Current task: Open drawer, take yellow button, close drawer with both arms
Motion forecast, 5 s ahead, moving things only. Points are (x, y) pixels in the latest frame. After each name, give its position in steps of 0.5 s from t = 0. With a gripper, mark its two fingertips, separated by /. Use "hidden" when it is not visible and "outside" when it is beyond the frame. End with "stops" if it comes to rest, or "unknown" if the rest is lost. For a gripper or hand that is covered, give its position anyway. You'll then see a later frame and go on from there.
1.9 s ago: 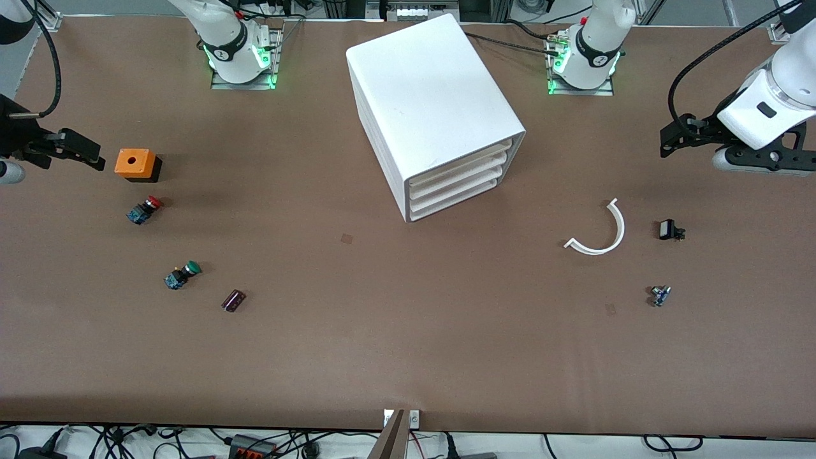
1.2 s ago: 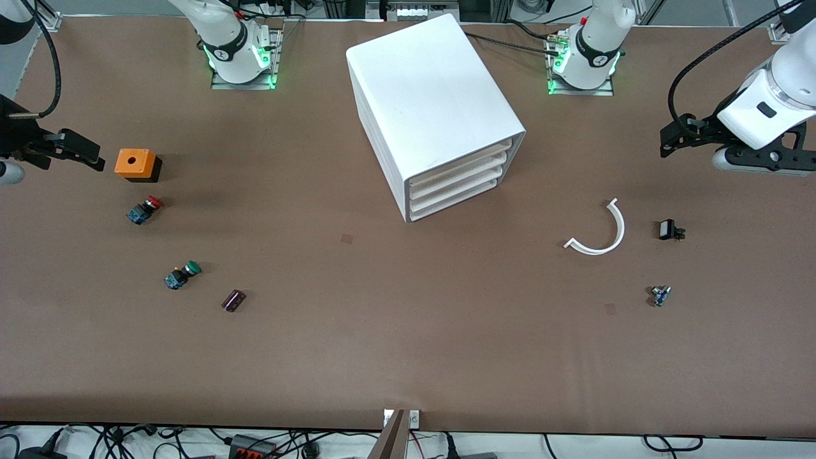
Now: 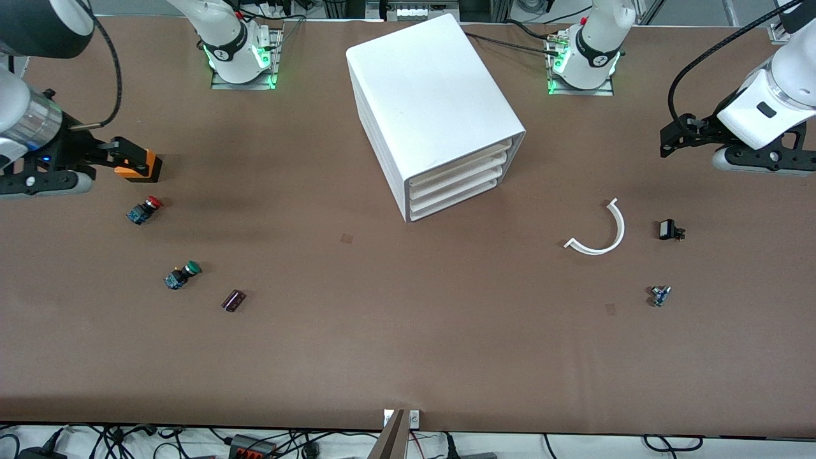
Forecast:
white top drawer: (436, 115) (436, 115) (436, 115) (436, 115) (436, 115) (436, 115) (436, 115) (436, 115) (436, 115) (447, 134) (456, 151)
robot's left gripper: (663, 153)/(714, 157) (629, 118)/(672, 125) (575, 125)/(605, 143) (527, 161)/(538, 185) (499, 149)/(505, 170) (488, 151)/(489, 171) (483, 152)/(483, 168) (478, 152)/(479, 159) (479, 155)/(479, 159) (491, 185)/(491, 188) (503, 201)/(503, 204)
robot's right gripper: (96, 176)/(145, 172) (150, 188)/(196, 179) (205, 200)/(249, 187) (222, 208)/(263, 195) (230, 210)/(271, 196) (236, 213)/(276, 199) (235, 213)/(276, 199) (233, 215)/(274, 200) (233, 215)/(275, 201) (264, 224)/(305, 207) (339, 218)/(380, 200)

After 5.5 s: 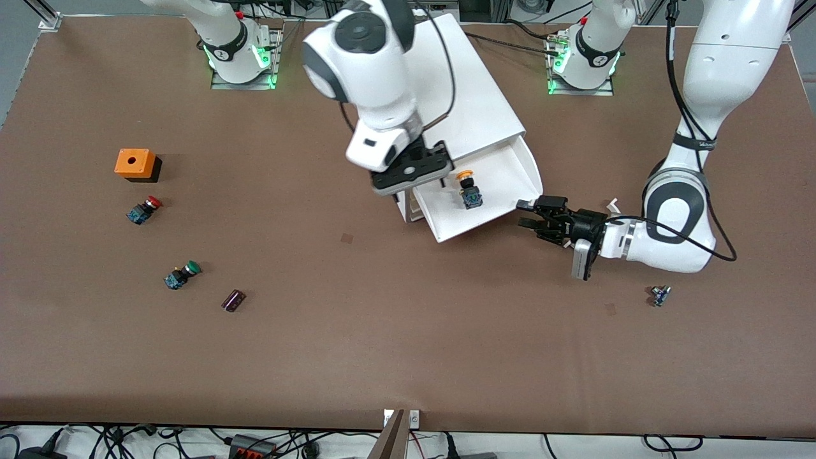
white top drawer: (465, 168) (465, 168) (465, 168) (465, 168) (465, 168) (465, 168) (465, 168) (465, 168) (461, 160) (447, 136) (439, 121)
yellow push button: (469, 190) (469, 190) (469, 190) (473, 191) (456, 202) (393, 228) (307, 259) (264, 257) (254, 237) (260, 236) (261, 238)
robot's left gripper: (518, 205)/(519, 221) (549, 192)/(562, 215) (601, 197)/(630, 218) (638, 205)/(677, 226) (638, 217)/(680, 233) (609, 224)/(652, 227) (525, 247)/(563, 238) (495, 243)/(530, 229) (482, 220)/(518, 208) (465, 196)/(499, 184) (456, 188)/(491, 176)
robot's right gripper: (400, 199)/(441, 186) (446, 191)/(485, 180) (452, 198)/(488, 186) (464, 199)/(480, 194) (461, 199)/(480, 194) (378, 242)/(398, 240) (304, 256)/(323, 254) (252, 264)/(269, 261) (243, 244)/(258, 240) (248, 243)/(262, 237) (244, 251)/(270, 241)

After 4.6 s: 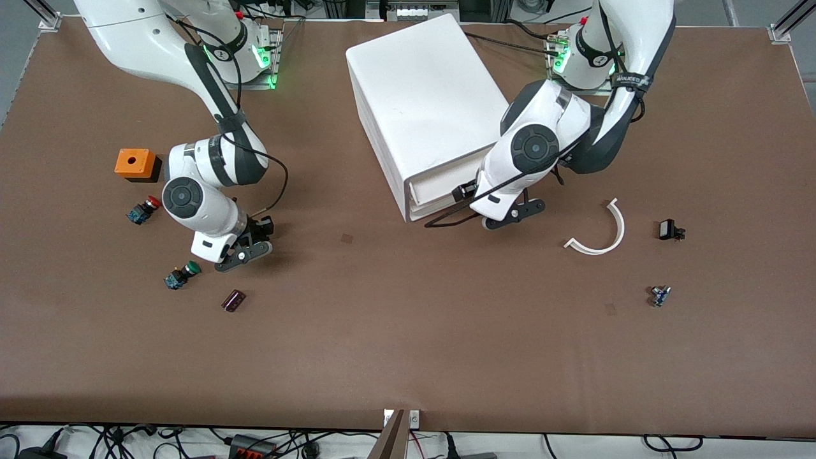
white top drawer: (445, 133) (438, 119) stops
robot's left gripper: (463, 195)/(498, 182) (454, 186)/(489, 174) (447, 179)/(481, 167) (453, 184)/(488, 171) (514, 193)/(555, 184) (602, 186)/(650, 189) (675, 170)/(727, 180) (675, 179)/(726, 190) (684, 160)/(736, 168) stops
robot's right gripper: (250, 244)/(264, 238) (239, 251)/(269, 241) (202, 238)/(244, 228) (145, 228)/(192, 221) (75, 224)/(128, 224) (15, 201)/(69, 205) (31, 179)/(83, 182) (45, 171)/(95, 173) stops

